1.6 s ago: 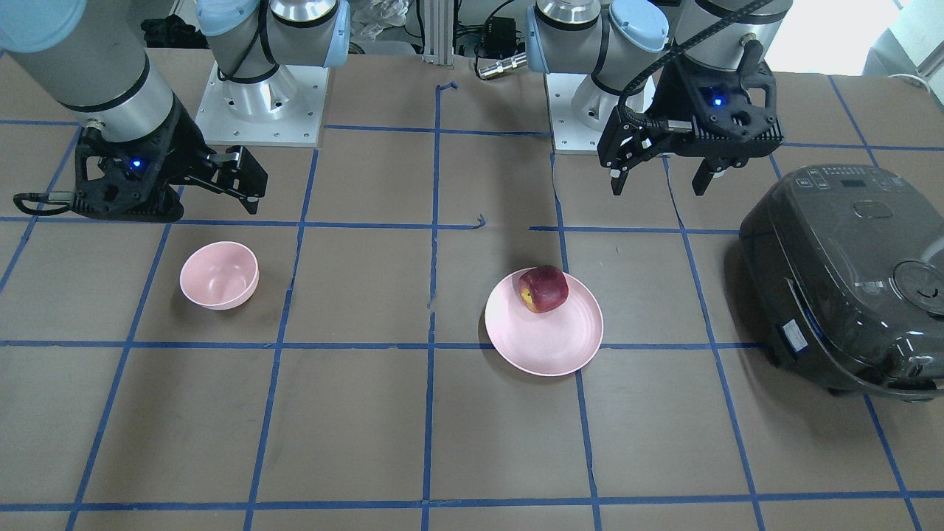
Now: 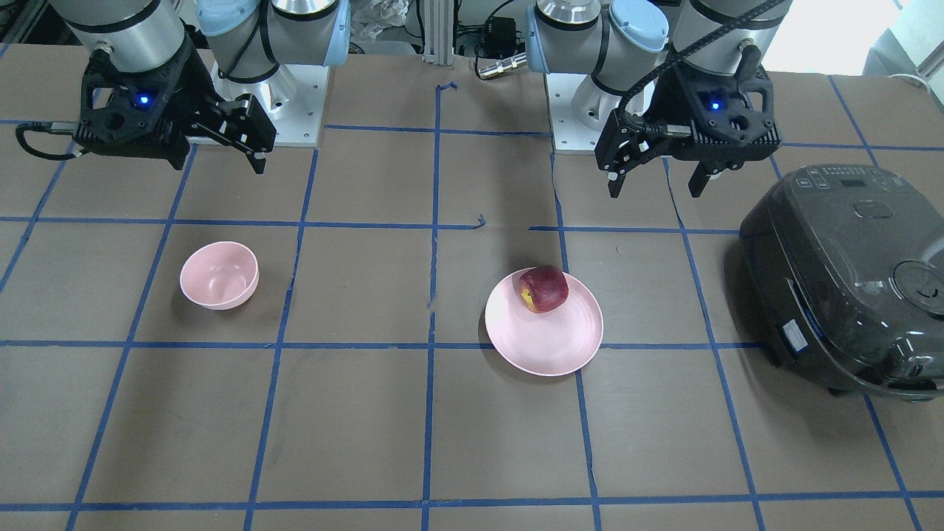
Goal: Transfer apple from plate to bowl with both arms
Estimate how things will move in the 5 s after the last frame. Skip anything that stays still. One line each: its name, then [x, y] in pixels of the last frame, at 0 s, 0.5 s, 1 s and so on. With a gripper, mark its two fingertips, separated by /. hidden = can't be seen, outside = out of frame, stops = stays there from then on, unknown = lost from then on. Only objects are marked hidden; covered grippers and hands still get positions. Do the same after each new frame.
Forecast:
small pink bowl: [220, 276] [220, 276] [220, 276] [220, 276] [220, 276] [220, 276] [220, 276] [220, 276] [226, 273] [236, 272] [252, 275]
robot's left gripper: [688, 193]/[615, 194] [688, 193]/[615, 194] [687, 193]/[615, 195] [683, 191]/[612, 196] [639, 221]/[578, 229] [595, 256]/[544, 264] [578, 269]/[532, 281] [560, 285]/[517, 298] [562, 286]/[520, 300] [553, 288]/[515, 298] [557, 292]/[520, 298]
robot's right gripper: [260, 168]/[187, 165] [258, 169]/[184, 167] [255, 170]/[180, 167] [256, 176]/[182, 172] [250, 206]/[182, 204] [227, 242]/[172, 241] [231, 258]/[179, 255] [228, 264]/[175, 262] [221, 268]/[181, 266] [206, 267]/[202, 267] [218, 272]/[216, 272]

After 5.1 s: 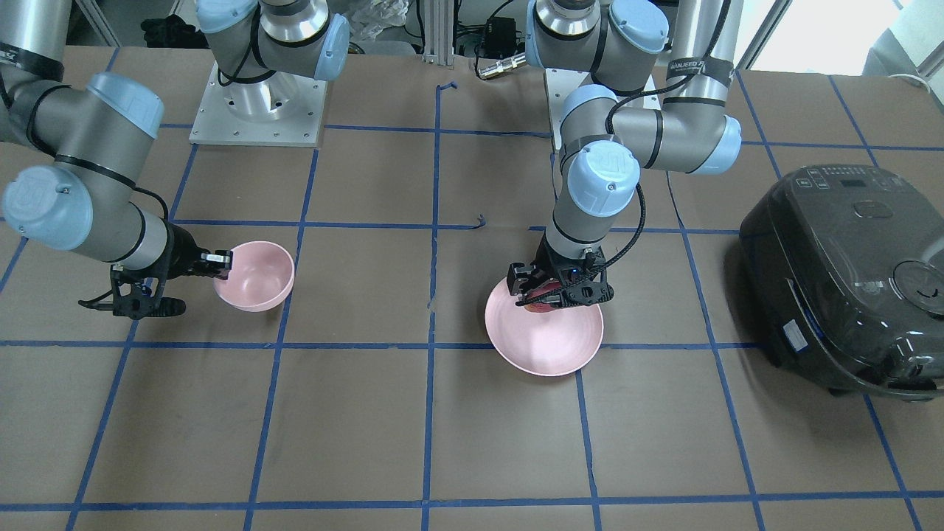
red apple: [547, 289] [555, 289] [554, 286] [522, 274] [479, 262] [441, 261] [409, 272] [391, 279] [388, 282] stops
small pink bowl: [255, 276] [330, 278] [382, 281] stops
robot's left gripper: [559, 294]/[522, 300] [575, 297]/[535, 302] [577, 293]/[535, 294] [545, 285]/[502, 279] [510, 275]/[466, 271] [451, 263]/[408, 261] [422, 279]/[379, 280] [411, 282]/[370, 284] [415, 281]/[362, 282] [480, 289]/[423, 289] [593, 271]/[531, 270]
robot's right gripper: [227, 273]/[224, 273] [317, 279]/[314, 279] [355, 277]/[353, 277] [350, 272]/[321, 273] [293, 242]/[231, 239] [261, 168]/[190, 162] [256, 143]/[183, 137] [250, 146]/[176, 139] [246, 149]/[171, 142] stops

